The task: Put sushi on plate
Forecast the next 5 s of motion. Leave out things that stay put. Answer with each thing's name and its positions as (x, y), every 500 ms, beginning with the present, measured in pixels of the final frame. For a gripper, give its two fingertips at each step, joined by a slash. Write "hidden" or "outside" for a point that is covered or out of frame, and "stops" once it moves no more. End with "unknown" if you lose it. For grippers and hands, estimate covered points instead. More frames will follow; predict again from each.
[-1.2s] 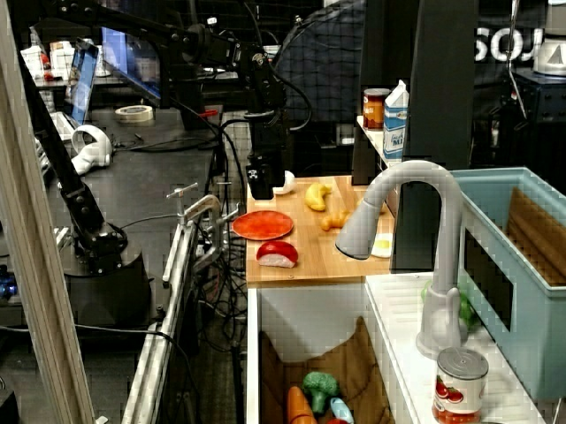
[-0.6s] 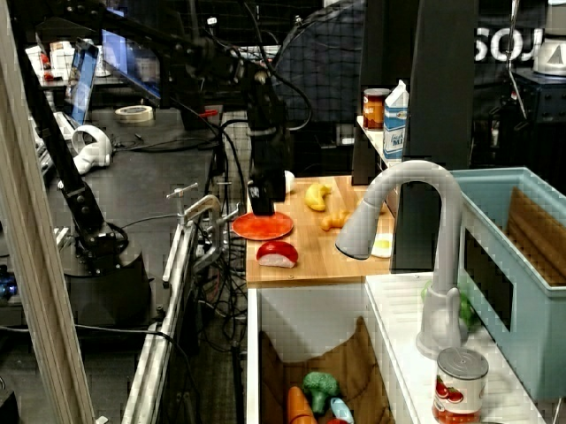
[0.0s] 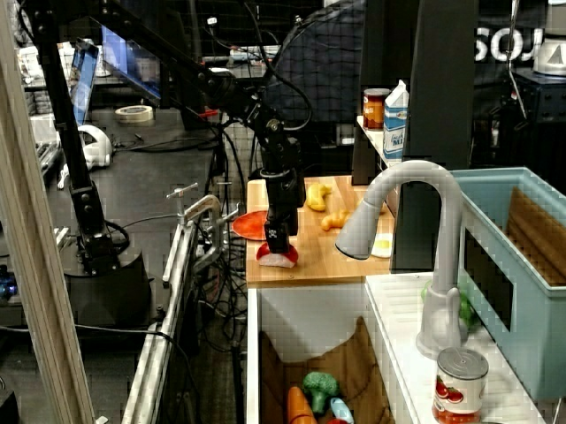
red and white sushi: (277, 254) (277, 254) (276, 254) (277, 252) (282, 232) (286, 201) (275, 209) (264, 217) (262, 222) stops
black robot gripper: (279, 253)/(288, 235) (278, 255)/(288, 236) (279, 260)/(287, 242) (281, 263)/(287, 247) (287, 241)/(293, 227) (290, 209)/(297, 198) (277, 216)/(285, 205) (264, 223)/(274, 212) (262, 228)/(273, 216) stops

